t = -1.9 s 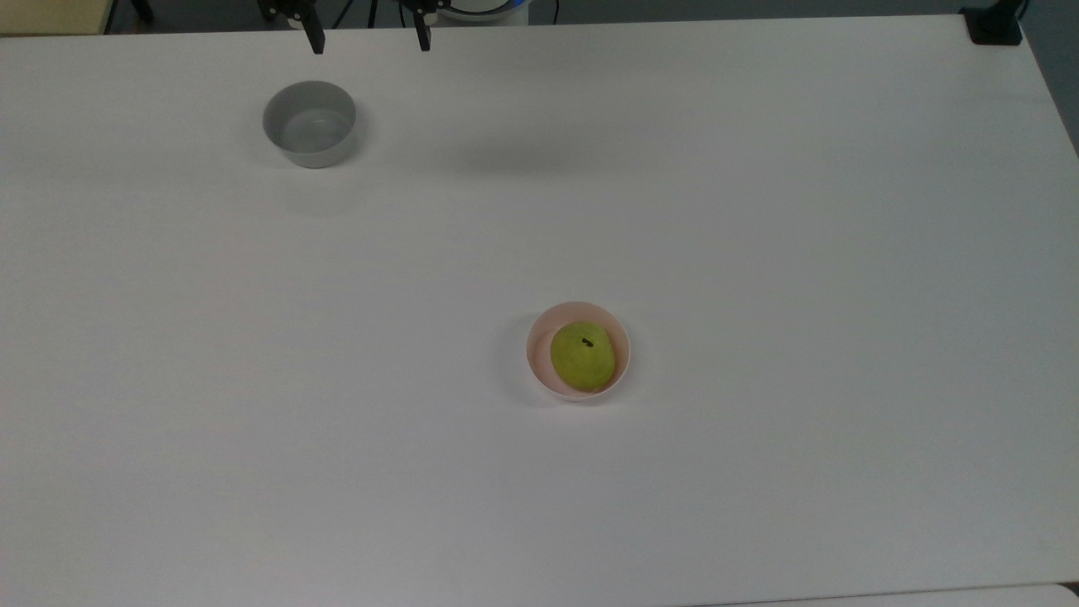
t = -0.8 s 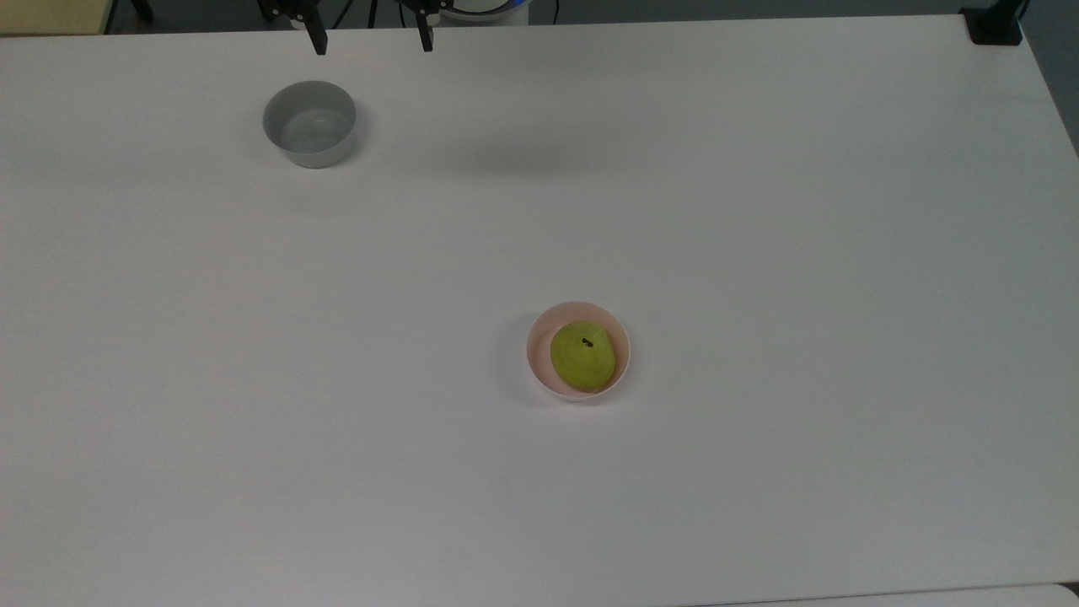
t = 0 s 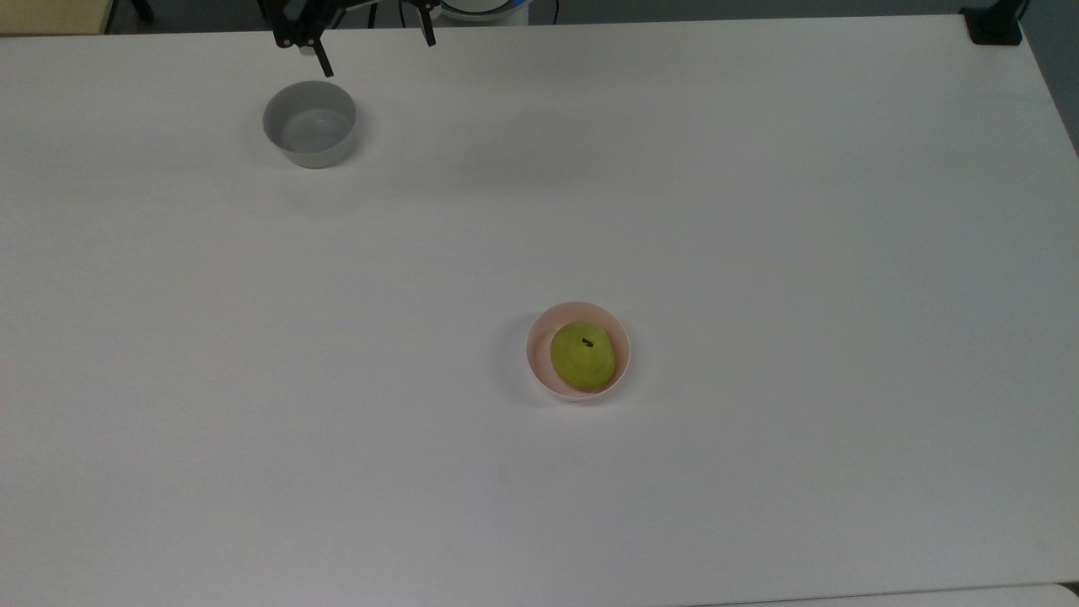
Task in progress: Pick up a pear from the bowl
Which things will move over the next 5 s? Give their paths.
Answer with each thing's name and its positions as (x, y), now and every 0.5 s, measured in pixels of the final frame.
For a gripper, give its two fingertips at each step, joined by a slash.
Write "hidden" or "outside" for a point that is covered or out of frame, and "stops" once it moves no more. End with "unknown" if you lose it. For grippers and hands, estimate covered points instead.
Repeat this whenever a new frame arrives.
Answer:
green pear: (583, 356) (583, 356) (583, 356) (583, 356) (583, 356) (583, 356) (582, 357) (579, 361) (581, 361) (585, 353) (555, 291)
gripper: (334, 72)/(426, 44) (389, 135)/(483, 117) (453, 225)/(542, 214) (506, 290)/(586, 274) (524, 328)/(598, 310) (540, 339)/(612, 320) (545, 353)/(614, 334) (555, 355)/(600, 343) (556, 356)/(601, 344) (562, 346)/(610, 335) (541, 292)/(593, 282)

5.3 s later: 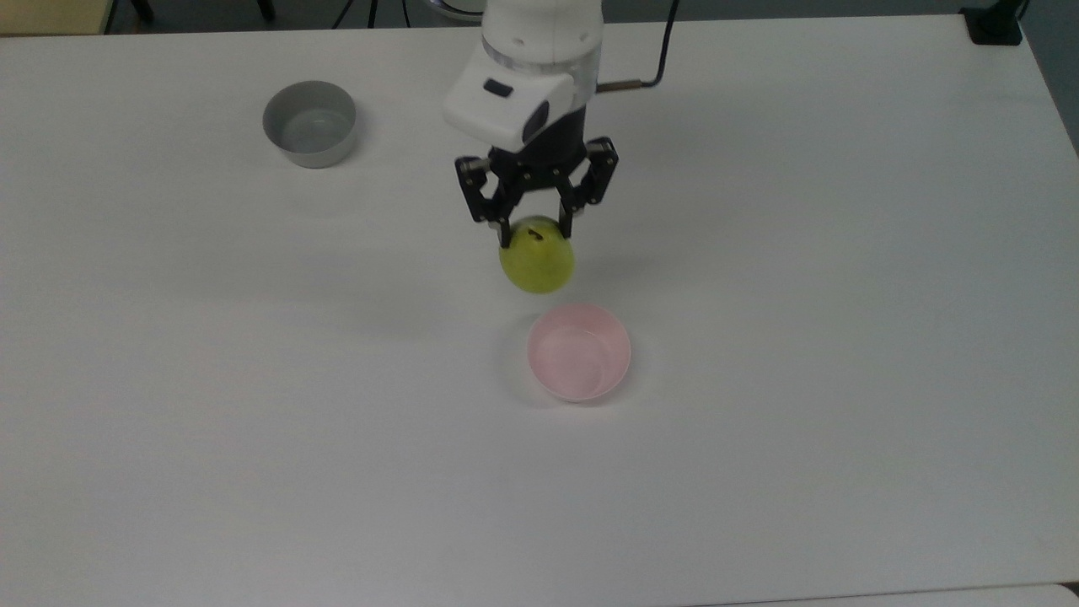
green pear: (536, 255) (488, 173) (424, 113) (325, 97) (264, 137) (225, 194) (220, 238) (219, 270) stops
gripper: (509, 244)/(563, 236) (456, 157)/(514, 152) (394, 92)/(453, 87) (291, 77)/(350, 69) (224, 131)/(281, 127) (189, 180)/(243, 181) (186, 222)/(235, 225) (190, 254)/(237, 258) (183, 253)/(241, 257) (173, 222)/(251, 226) (179, 127)/(264, 126)

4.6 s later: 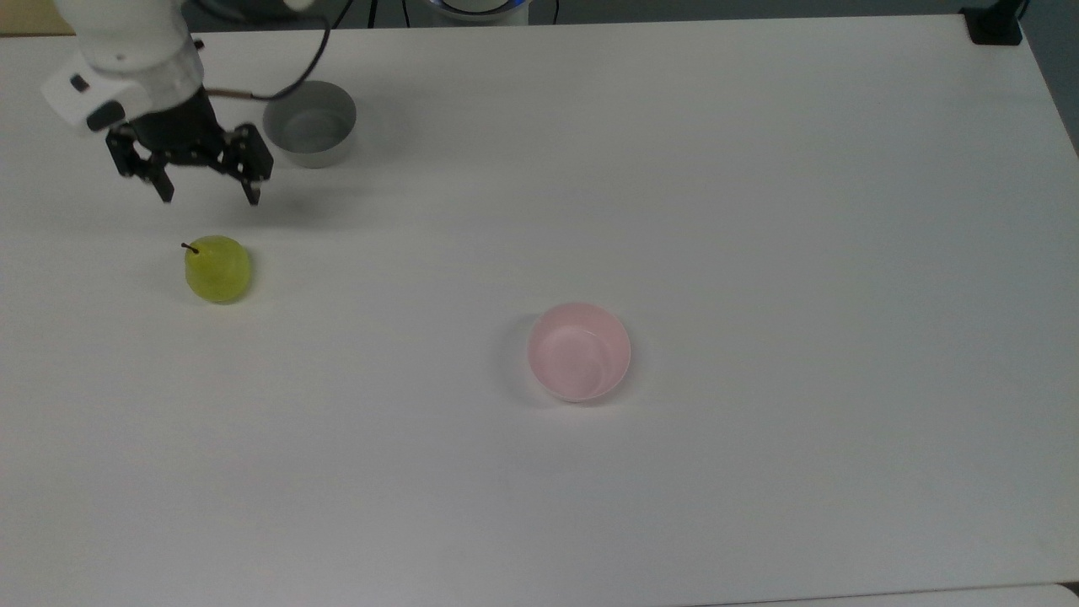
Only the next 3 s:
gripper: (173, 201)/(252, 204) (186, 113)/(272, 113) (240, 61)/(329, 66) (326, 46)/(418, 55) (314, 70)/(411, 65) (295, 67)/(392, 64) (308, 67)/(404, 65)

